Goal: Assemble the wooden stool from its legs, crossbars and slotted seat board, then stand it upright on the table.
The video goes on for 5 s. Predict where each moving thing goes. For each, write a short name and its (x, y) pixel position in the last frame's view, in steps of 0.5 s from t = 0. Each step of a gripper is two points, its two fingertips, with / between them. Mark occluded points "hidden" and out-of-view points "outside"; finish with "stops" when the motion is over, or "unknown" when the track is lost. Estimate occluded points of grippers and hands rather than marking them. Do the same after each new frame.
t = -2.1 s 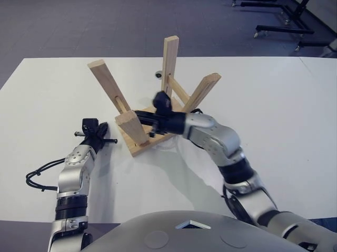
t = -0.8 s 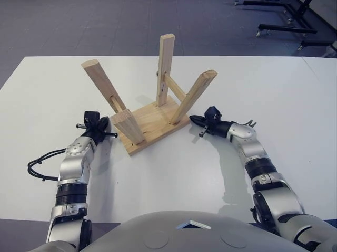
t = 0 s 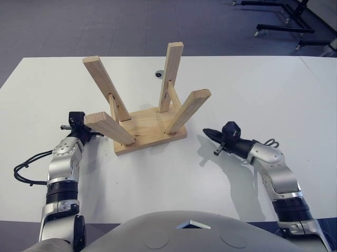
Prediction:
wooden stool: (147, 105) (149, 104) (147, 110) (147, 111) (152, 111) (156, 111) (155, 111) (152, 111) (148, 110) (145, 109) (145, 108)
left gripper: (92, 117)/(94, 117) (105, 111)/(107, 112) (105, 115)/(107, 115) (111, 134)/(112, 135) (116, 149)/(117, 151) (117, 151)/(117, 152) (115, 158)/(115, 159) (113, 149)/(113, 151) (113, 147)/(114, 149) (114, 150)/(114, 151) (113, 152)/(114, 153)
right gripper: (203, 129)/(203, 130) (186, 125)/(186, 127) (190, 139)/(190, 141) (198, 143)/(198, 144) (201, 141)/(201, 143) (197, 142)/(196, 144) (194, 144)/(193, 146) (191, 143)/(191, 144) (189, 141)/(189, 142) (191, 139)/(190, 140) (192, 137)/(192, 139)

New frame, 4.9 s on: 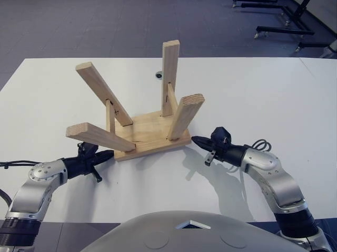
wooden stool: (142, 108) (154, 111) (157, 111) (157, 111) (157, 112) (159, 110) (161, 103) (161, 99) (161, 96) (162, 94) (161, 101)
left gripper: (114, 152)/(115, 153) (109, 151)/(109, 152) (114, 154)/(115, 156) (119, 157)/(120, 159) (119, 157)/(119, 159) (120, 155)/(121, 157) (122, 150)/(123, 152) (121, 143)/(121, 145) (119, 137)/(119, 139) (117, 130)/(118, 132) (115, 125)/(115, 127)
right gripper: (192, 137)/(191, 139) (195, 137)/(195, 138) (198, 135)/(198, 137) (197, 134)/(196, 136) (193, 137)/(193, 139) (198, 139)/(198, 141) (206, 131)/(205, 134) (208, 129)/(207, 132) (210, 127)/(209, 129) (211, 124)/(211, 126) (210, 120)/(209, 123)

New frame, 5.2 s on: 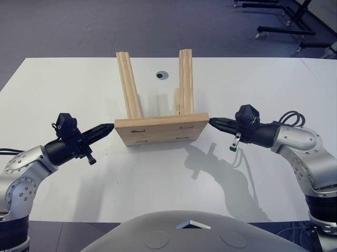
wooden stool: (160, 105) (160, 106) (160, 106) (160, 106) (160, 105) (160, 105) (161, 106) (163, 108) (165, 109) (175, 106) (179, 101)
left gripper: (114, 124)/(114, 126) (106, 117)/(108, 120) (113, 128)/(118, 139) (122, 139)/(125, 153) (124, 133)/(128, 147) (128, 133)/(132, 146) (129, 135)/(133, 147) (130, 138)/(134, 149) (130, 140)/(134, 151) (132, 140)/(135, 149) (131, 136)/(134, 143)
right gripper: (210, 119)/(209, 122) (215, 125)/(211, 132) (207, 128)/(204, 140) (201, 131)/(198, 144) (198, 131)/(194, 144) (195, 133)/(191, 144) (192, 134)/(188, 144) (193, 137)/(190, 146) (196, 138)/(193, 147) (213, 139)/(210, 147) (222, 131)/(219, 138)

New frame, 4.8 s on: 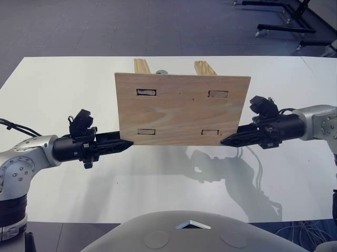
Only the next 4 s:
wooden stool: (181, 104) (176, 97) (171, 90) (166, 83) (167, 80) (168, 77) (168, 74) stops
left gripper: (130, 135)/(134, 143) (131, 137)/(135, 143) (133, 139)/(137, 143) (134, 141)/(138, 142) (137, 127)/(144, 133) (141, 113)/(150, 124) (144, 99)/(156, 115) (123, 63)/(150, 79) (102, 28)/(144, 42)
right gripper: (224, 134)/(220, 142) (220, 127)/(216, 132) (216, 119)/(212, 122) (212, 111)/(209, 112) (202, 107)/(199, 112) (192, 102)/(190, 112) (182, 98)/(180, 111) (215, 63)/(196, 73) (248, 28)/(213, 35)

